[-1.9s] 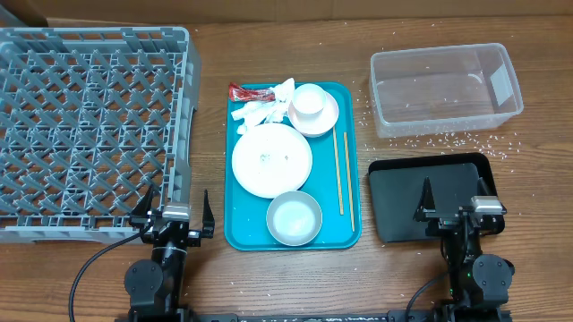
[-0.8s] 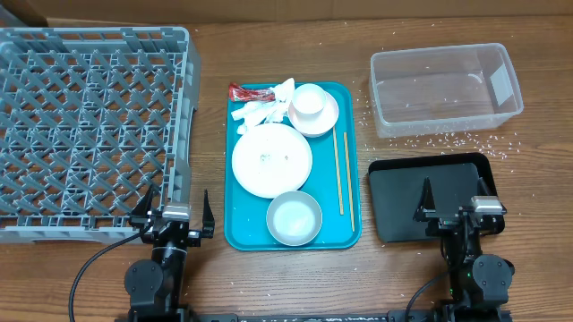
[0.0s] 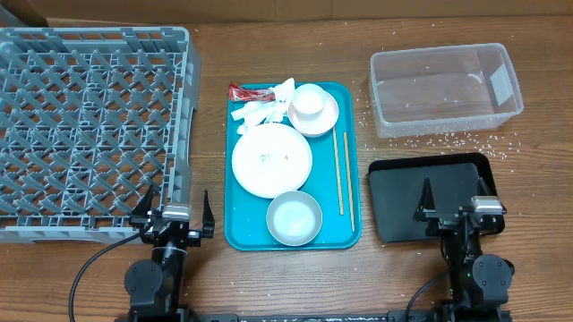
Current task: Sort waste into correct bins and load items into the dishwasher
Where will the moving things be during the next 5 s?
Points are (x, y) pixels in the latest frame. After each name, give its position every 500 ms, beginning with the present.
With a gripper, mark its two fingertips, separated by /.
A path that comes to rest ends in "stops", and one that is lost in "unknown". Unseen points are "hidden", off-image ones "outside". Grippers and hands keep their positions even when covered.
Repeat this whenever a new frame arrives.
robot's left gripper: (155, 187)/(205, 192) (155, 187)/(205, 192) (155, 187)/(205, 192) (155, 187)/(205, 192) (155, 187)/(205, 192) (155, 187)/(205, 192) (155, 187)/(205, 192) (177, 184)/(224, 196) (194, 179)/(239, 210) (178, 149)/(226, 164) (202, 126)/(249, 136)

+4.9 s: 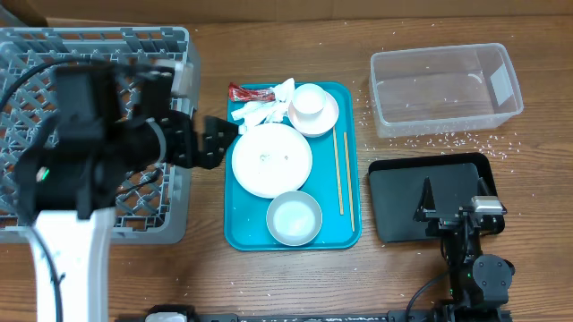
crumpled white napkin: (265, 106) (265, 106) (265, 106) (265, 106) (265, 107) (265, 108) (290, 88) (349, 44) (412, 12) (427, 66) (415, 98)
robot's left gripper: (193, 122)/(238, 130) (219, 109)/(266, 123) (244, 86)/(271, 95) (250, 104)/(274, 112) (256, 110)/(276, 117) (264, 119)/(264, 119) (268, 106)/(269, 106) (296, 51)/(297, 51) (405, 12)/(405, 13) (398, 50)/(415, 61) (353, 35)/(380, 49)

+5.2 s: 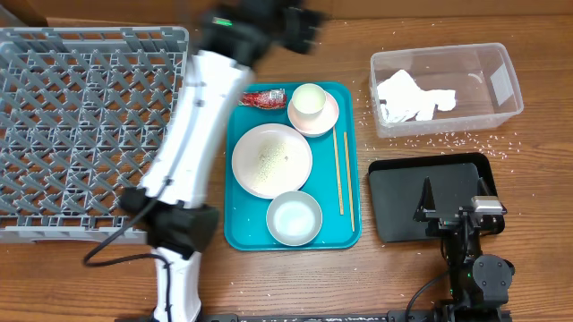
red wrapper: (260, 98) (260, 98) (260, 98) (260, 98) (261, 90) (263, 80) (330, 17) (413, 97) (402, 106) stops
robot's left gripper: (266, 14)/(300, 26) (235, 77)/(262, 87) (238, 95)/(262, 90) (242, 107)/(261, 93) (254, 98)/(254, 98) (250, 69)/(251, 69) (318, 9)/(318, 9) (391, 63)/(417, 62) (349, 55)/(394, 67) (276, 57)/(322, 81) (308, 90)/(334, 108)

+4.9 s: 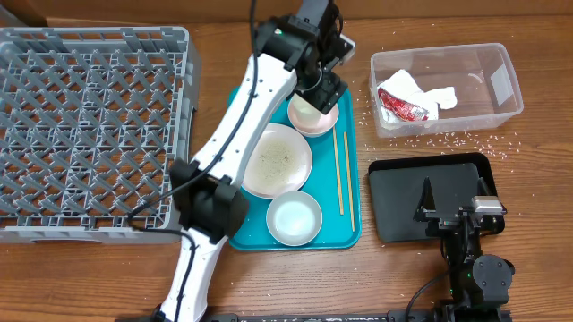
white cup: (309, 101) (309, 101) (309, 101) (309, 101) (309, 101) hidden (218, 42) (146, 71) (122, 88) (125, 89) (127, 96)
robot's left gripper: (307, 85)/(334, 104) (311, 103)/(330, 116) (320, 101)/(332, 110) (318, 106)/(330, 115) (321, 111)/(326, 115) (327, 86)/(327, 86) (218, 37)/(218, 37) (133, 62)/(133, 62) (110, 85)/(110, 85) stops

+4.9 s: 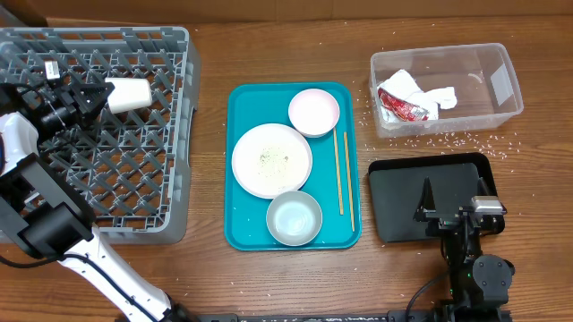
white cup: (128, 95) (122, 101) (116, 107) (113, 111) (114, 111) (116, 112) (113, 115) (106, 118) (108, 116) stops
robot's left gripper: (114, 86)/(113, 86) (103, 94)/(103, 94) (94, 120)/(94, 114) (48, 93)/(48, 92) (123, 73)/(123, 73) (119, 94)/(119, 94) (115, 95)/(115, 95) (93, 115)/(93, 115) (57, 105)/(57, 105) (162, 49)/(188, 38) (302, 97)/(325, 106)

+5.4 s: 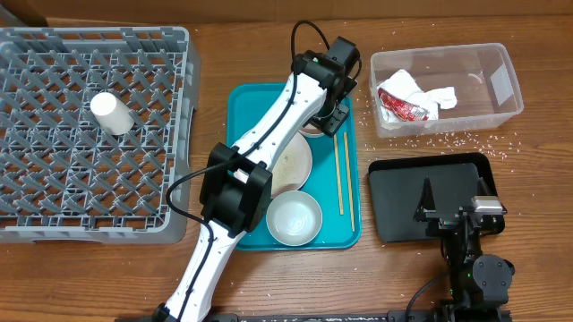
pink bowl: (313, 113) (312, 112) (308, 111) (309, 94) (228, 54) (117, 52) (61, 68) (63, 70) (62, 77) (59, 89) (58, 91)
robot's left gripper: (313, 117)/(331, 129) (317, 121)/(329, 129) (317, 130)/(326, 136) (325, 118)/(326, 118) (261, 39)/(261, 39) (96, 43)/(96, 43) (50, 61)/(50, 61) (59, 68)/(59, 68) (60, 70)/(60, 69) (37, 94)/(30, 77) outside

